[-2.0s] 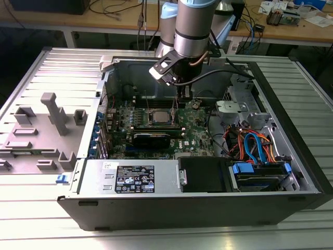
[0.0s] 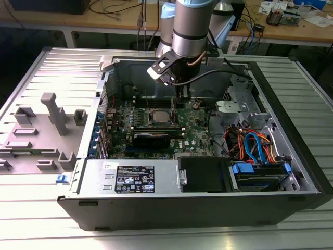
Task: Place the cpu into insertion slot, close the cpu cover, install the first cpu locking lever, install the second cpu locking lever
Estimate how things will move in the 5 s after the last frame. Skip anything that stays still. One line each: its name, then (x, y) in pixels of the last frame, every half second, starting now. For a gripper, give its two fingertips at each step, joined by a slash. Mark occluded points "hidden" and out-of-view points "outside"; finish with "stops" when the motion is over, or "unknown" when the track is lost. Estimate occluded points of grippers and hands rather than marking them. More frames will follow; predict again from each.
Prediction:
metal cpu cover: (172, 109) (166, 113) (162, 117) stops
gripper: (179, 107)/(179, 107) (176, 107)/(176, 107) (175, 107)/(174, 107) (174, 107)/(174, 107) (173, 107)/(173, 107) (173, 107)/(173, 107) (173, 107)/(173, 107) stops

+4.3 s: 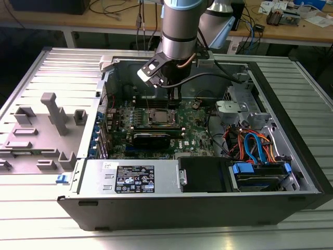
gripper: (171, 109)/(171, 108) (171, 109)/(171, 108) (170, 109)/(170, 109) (163, 109)/(163, 109) (158, 111)/(158, 111) (154, 113)/(154, 113) (154, 114)/(154, 114) (154, 116)/(154, 116) (154, 115)/(154, 115) (155, 115)/(155, 115) (160, 116)/(160, 115)

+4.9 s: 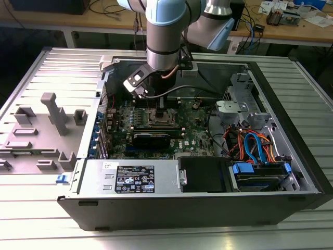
gripper: (159, 116)/(159, 115) (161, 116)/(161, 115) (161, 116)/(161, 115) (161, 115)/(161, 115) (161, 114)/(161, 114) (161, 110)/(161, 110) (162, 108)/(162, 108) (162, 106)/(162, 105) (162, 104)/(162, 104) stops

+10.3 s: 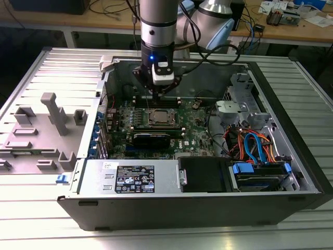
gripper: (156, 101)/(156, 101) (156, 101)/(156, 101) (156, 101)/(156, 101) (155, 102)/(155, 102) (151, 101)/(151, 101) (148, 101)/(148, 101) (145, 102)/(145, 102) (141, 102)/(141, 102) (141, 100)/(141, 100) (141, 98)/(141, 98) (148, 97)/(148, 97)

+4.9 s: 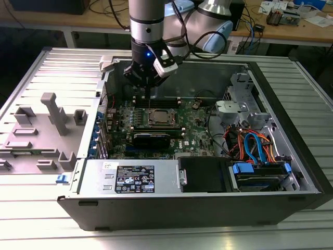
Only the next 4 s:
thin metal cpu locking lever: (150, 101) (152, 102) (155, 103) (156, 103) (156, 104) (157, 105) stops
gripper: (143, 96)/(143, 96) (152, 99)/(152, 99) (154, 99)/(154, 99) (155, 99)/(155, 99) (158, 100)/(158, 100) (160, 101)/(160, 101) (161, 102)/(161, 102) stops

